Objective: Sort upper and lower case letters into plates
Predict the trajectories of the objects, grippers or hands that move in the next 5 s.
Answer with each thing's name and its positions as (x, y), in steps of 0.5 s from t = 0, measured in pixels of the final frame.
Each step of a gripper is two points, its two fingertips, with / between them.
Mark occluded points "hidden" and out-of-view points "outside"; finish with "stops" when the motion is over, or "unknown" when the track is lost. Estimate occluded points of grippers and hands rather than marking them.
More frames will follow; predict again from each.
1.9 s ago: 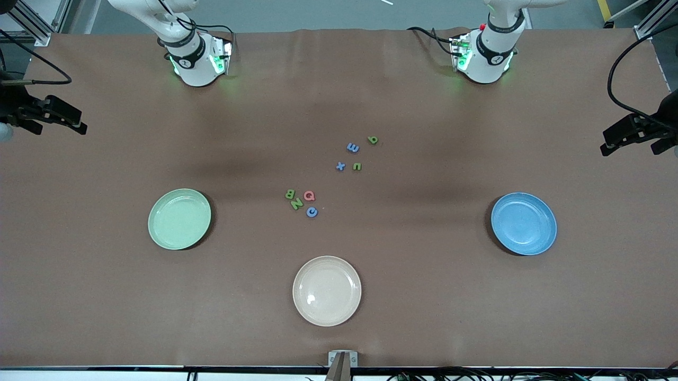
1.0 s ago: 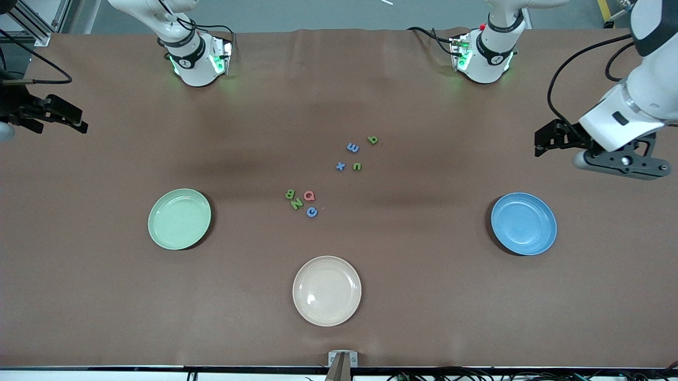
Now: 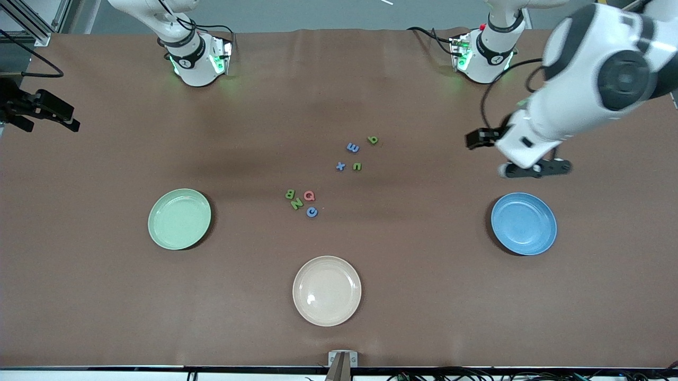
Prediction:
robot's left gripper: (472, 147)/(509, 145) (417, 137)/(448, 125) (396, 135)/(421, 120) (383, 135)/(405, 119) (372, 133)/(393, 119) (369, 141)/(387, 125) (367, 149)/(383, 134) (366, 151)/(381, 136) (365, 151)/(379, 138) stops
robot's right gripper: (35, 128)/(77, 128) (47, 141)/(87, 141) (75, 172)/(108, 175) (123, 182)/(153, 192) (196, 197)/(223, 210) (259, 202)/(285, 216) (281, 204)/(305, 217) (294, 206)/(312, 221) (304, 209)/(319, 224) stops

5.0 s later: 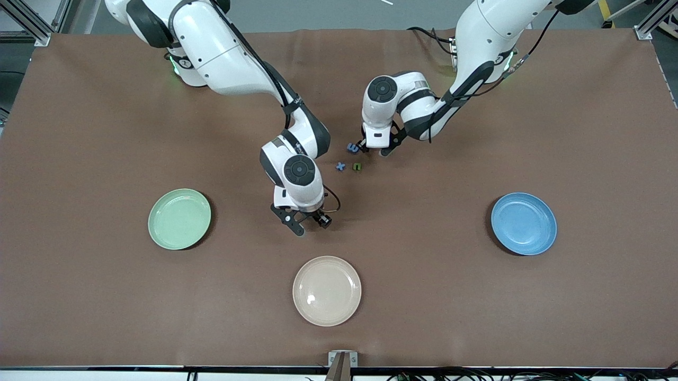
robot's left gripper: (366, 149)/(376, 139) (363, 147)/(375, 136) (363, 146)/(374, 137) (365, 143)/(370, 139) (369, 146)/(374, 141) (384, 144)/(390, 140) (428, 148)/(437, 144) (491, 169)/(501, 167) (505, 190)/(514, 190) (515, 205)/(524, 205) (517, 214)/(525, 215)
robot's right gripper: (307, 209)/(322, 223) (307, 210)/(320, 222) (311, 213)/(318, 220) (285, 218)/(293, 225) (223, 210)/(232, 215) (188, 205)/(197, 208) (180, 200)/(189, 203) (181, 200)/(191, 202) (174, 200)/(199, 206) (217, 195)/(241, 206) (258, 195)/(280, 209)

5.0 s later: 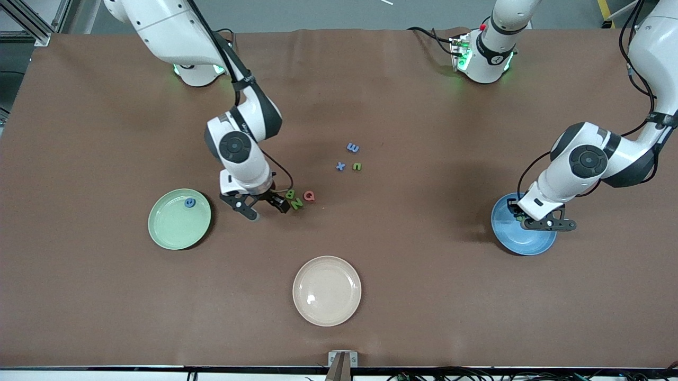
robot's left gripper: (517, 215)/(525, 215) (516, 216)/(524, 216) (513, 216)/(524, 216) (486, 208)/(513, 207) (424, 181)/(453, 177) (379, 166)/(406, 156) (374, 169)/(392, 149) (353, 157)/(367, 136) (351, 154)/(365, 134) (350, 154)/(362, 138) (350, 152)/(359, 139)
robot's right gripper: (259, 195)/(281, 209) (267, 196)/(288, 210) (264, 195)/(286, 207) (273, 188)/(295, 200) (279, 187)/(299, 197) (280, 192)/(293, 199) (282, 194)/(289, 198) (265, 201)/(272, 205) (196, 213)/(204, 215) (161, 214)/(169, 215) (165, 214)/(173, 214)

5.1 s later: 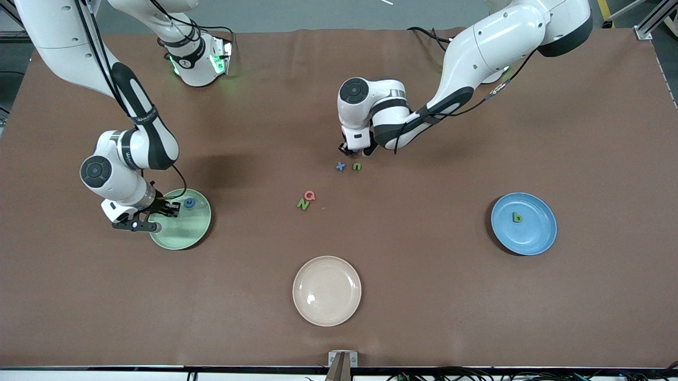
robot's left gripper: (349, 151)/(359, 138) (348, 150)/(356, 140) (348, 149)/(353, 143) (348, 150)/(353, 145) (370, 154)/(377, 150) (441, 159)/(451, 159) (476, 165)/(485, 167) (500, 189)/(509, 190) (529, 205)/(537, 207) (538, 215)/(547, 216) (536, 219)/(544, 220)
robot's right gripper: (166, 214)/(174, 214) (160, 214)/(182, 215) (197, 209)/(222, 216) (252, 202)/(274, 215) (280, 195)/(302, 208) (285, 197)/(307, 209) (289, 199)/(309, 209) (297, 204)/(305, 209) (273, 211)/(282, 216) (217, 216)/(227, 219) (190, 215)/(200, 217)

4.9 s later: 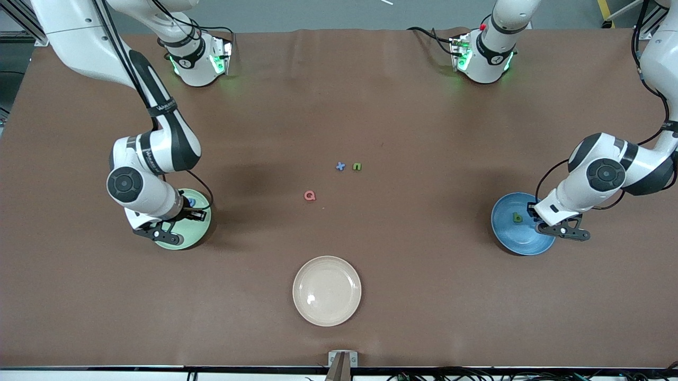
robot's left gripper: (537, 219)/(546, 220) (531, 216)/(539, 217) (518, 213)/(535, 215) (489, 196)/(521, 196) (404, 172)/(435, 165) (355, 157)/(383, 148) (331, 165)/(357, 157) (328, 170)/(354, 162) (331, 170)/(357, 162) (337, 172)/(363, 164) (339, 171)/(365, 163)
robot's right gripper: (189, 215)/(199, 218) (194, 212)/(203, 214) (191, 211)/(200, 213) (184, 211)/(205, 216) (212, 206)/(237, 216) (252, 196)/(276, 209) (277, 195)/(302, 202) (290, 190)/(313, 201) (295, 189)/(316, 201) (297, 189)/(317, 200) (302, 195)/(313, 201)

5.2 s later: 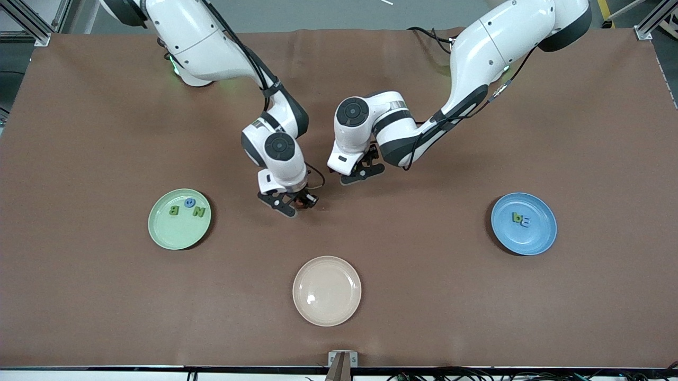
red letter Q: (299, 201) hidden hidden hidden hidden hidden hidden (182, 228) stops
robot's left gripper: (340, 171)/(365, 163) (334, 169)/(360, 161) (326, 161)/(352, 152) (330, 164)/(355, 156) (329, 166)/(354, 158) (327, 169)/(351, 161) (327, 171)/(349, 164) (329, 172)/(346, 167) (333, 172)/(341, 169) (333, 172)/(341, 169) (323, 169)/(346, 161)
robot's right gripper: (296, 199)/(306, 205) (235, 219)/(247, 223) (196, 222)/(209, 226) (183, 223)/(195, 227) (169, 227)/(180, 229) (174, 228)/(186, 230) (174, 227)/(186, 229) (160, 226)/(187, 229) (113, 208)/(145, 209) (67, 190)/(104, 192) (62, 191)/(100, 194)

